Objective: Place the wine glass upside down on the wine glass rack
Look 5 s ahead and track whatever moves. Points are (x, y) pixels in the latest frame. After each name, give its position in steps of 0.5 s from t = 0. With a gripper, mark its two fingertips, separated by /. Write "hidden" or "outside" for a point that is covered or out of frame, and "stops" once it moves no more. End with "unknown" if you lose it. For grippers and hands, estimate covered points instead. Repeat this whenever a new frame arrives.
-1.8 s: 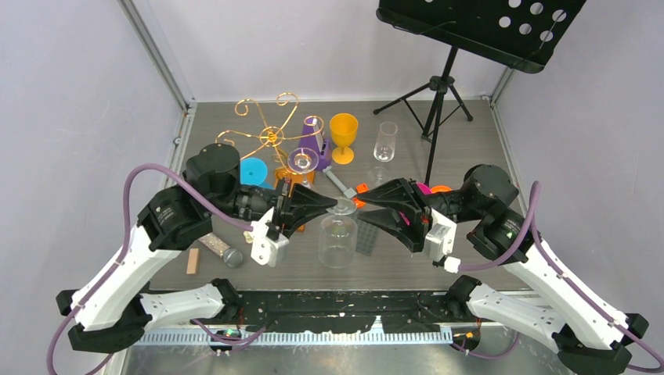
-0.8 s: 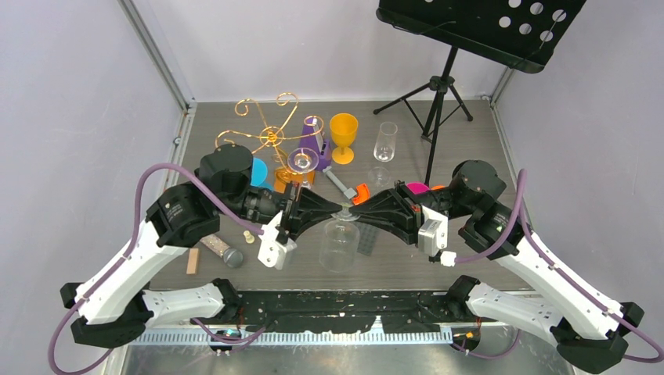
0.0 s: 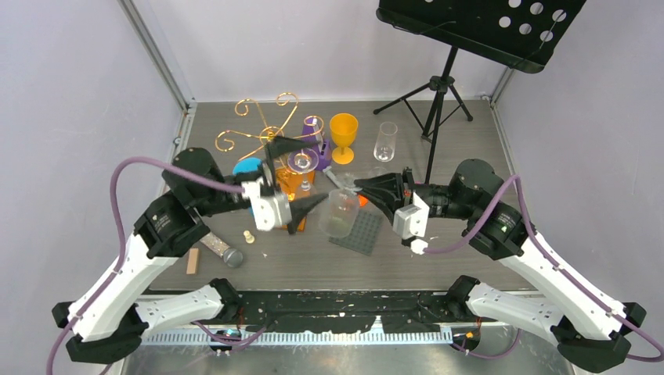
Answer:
clear wine glass: (341, 208) (349, 154) (345, 117) (333, 106) (329, 107) (311, 116) (305, 131) (305, 138) (313, 142) (315, 137) (313, 129)
blue wine glass: (257, 190) (257, 190) (257, 190) (257, 190) (258, 190) (259, 190) (259, 190) (259, 190) (261, 190) (269, 192) (273, 192)
slim clear stemmed glass: (305, 181) (305, 181) (305, 181) (305, 181) (306, 181) (307, 181) (307, 181) (307, 181) (308, 181) (314, 177) (317, 174)
robot's left gripper: (320, 143)/(328, 193) (265, 101)/(284, 115) (268, 117)/(282, 126) (272, 126)/(281, 130) (276, 127)/(280, 129) stops
robot's right gripper: (354, 183)/(354, 182) (359, 137)/(359, 135) (353, 94)/(353, 92) (341, 86)/(341, 84) (335, 87)/(335, 86) (315, 97)/(314, 96) (307, 115)/(306, 114) (306, 122)/(306, 121) (316, 127)/(316, 126) (322, 119)/(322, 118) (317, 111)/(316, 110)

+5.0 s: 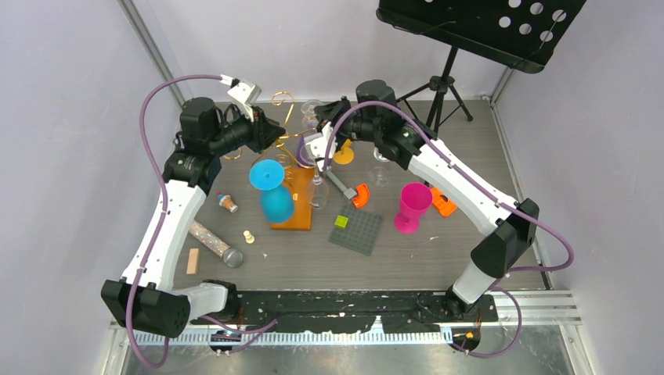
robot's left gripper: (280, 127)/(284, 129) (280, 127)/(284, 129) (281, 127)/(284, 129) (281, 127)/(284, 129) (281, 127)/(284, 129) (281, 127)/(284, 129) (281, 127)/(284, 129) (275, 126)/(289, 135) (260, 113)/(284, 126) (256, 107)/(282, 122) (256, 106)/(282, 121)
robot's right gripper: (316, 111)/(316, 110) (312, 115)/(311, 113) (309, 119)/(308, 114) (307, 121)/(305, 115) (305, 123)/(303, 116) (295, 120)/(293, 111) (306, 99)/(312, 84) (383, 111)/(400, 104) (423, 147)/(444, 148) (421, 190)/(442, 193) (433, 200)/(434, 200)

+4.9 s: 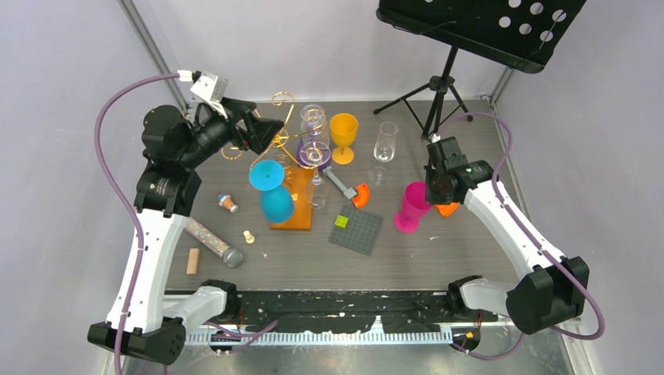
pink wine glass: (414, 206) (415, 147) (365, 98) (349, 107) (338, 114) (330, 124) (328, 134) (329, 163) (336, 218) (334, 226) (329, 227)
robot's left gripper: (256, 106)/(282, 121) (261, 105)/(283, 121) (284, 110)/(305, 135) (279, 107)/(300, 123) (283, 105)/(303, 122) (294, 114)/(299, 119) (296, 112)/(297, 113) (300, 126)/(301, 127) (322, 176)/(322, 177) (324, 183)/(324, 184) (329, 190)/(329, 191)
robot's right gripper: (432, 202)/(432, 202) (438, 146)/(438, 146) (394, 94)/(394, 94) (374, 101)/(375, 101) (368, 105)/(369, 105) (356, 116)/(356, 116) (364, 134)/(370, 124) (391, 129)/(408, 111) (355, 161)/(361, 139) (344, 184)/(344, 161) (337, 184)/(336, 172)

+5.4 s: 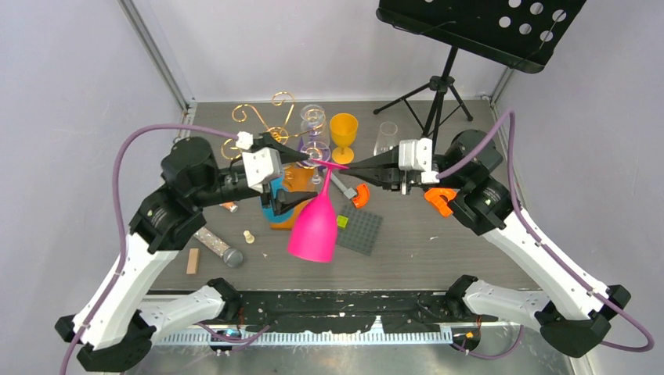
pink wine glass: (316, 214) (305, 187) (271, 179) (268, 178) (269, 177) (259, 173) (233, 181) (217, 194) (218, 195) (222, 194) (228, 194)
robot's left gripper: (310, 159)/(318, 193) (272, 142)/(292, 172) (281, 149)/(296, 171) (283, 151)/(289, 160) (296, 152)/(297, 154) (293, 154)/(294, 156) (231, 150)/(232, 151) (221, 168)/(223, 168) (222, 166)/(224, 167) (228, 167)/(229, 167) (232, 169)/(234, 169)
robot's right gripper: (339, 168)/(340, 167) (337, 148)/(337, 147) (298, 149)/(298, 148) (297, 145)/(297, 145) (300, 147)/(300, 147) (298, 152)/(305, 136) (306, 101)/(318, 79) (275, 122)/(280, 108) (271, 138)/(275, 124) (270, 143)/(273, 131) (272, 138)/(273, 134)

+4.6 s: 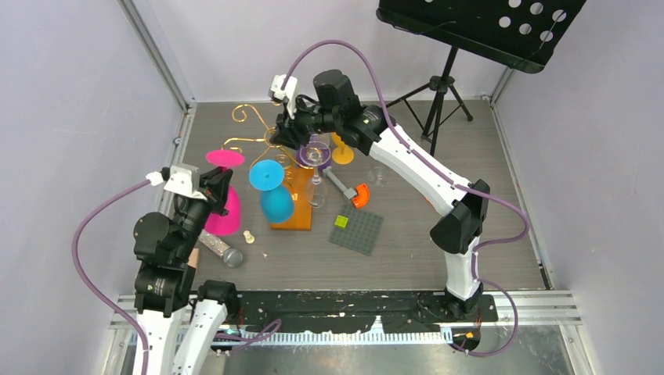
pink wine glass: (223, 194) (230, 195) (237, 186) (243, 185) (243, 180) (242, 173) (238, 167) (231, 173) (233, 172) stops
robot's left gripper: (228, 167)/(230, 167) (235, 170)/(236, 171) (242, 162)/(243, 162) (244, 165)/(245, 165) (241, 159)/(242, 159) (245, 153)/(246, 154) (236, 146)/(237, 146) (224, 151)/(225, 151) (237, 155)/(239, 155) (220, 159)/(249, 164) (198, 170)/(236, 175)

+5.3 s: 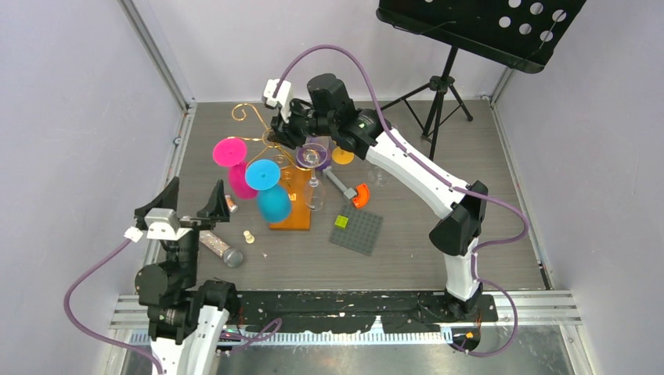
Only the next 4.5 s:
robot's left gripper: (179, 176)/(219, 178) (159, 174)/(204, 175) (156, 159)/(203, 161) (169, 140)/(216, 149) (184, 134)/(227, 143) (187, 136)/(230, 146) (191, 136)/(234, 147) (194, 135)/(236, 148) (198, 134)/(239, 147) (208, 132)/(246, 145)
robot's right gripper: (268, 139)/(271, 131) (264, 128)/(271, 109) (319, 84)/(338, 65) (382, 112)/(401, 110) (393, 111)/(412, 112) (391, 113)/(407, 114) (391, 126)/(403, 126) (392, 131)/(400, 131) (395, 130)/(397, 130) (401, 128)/(402, 128)

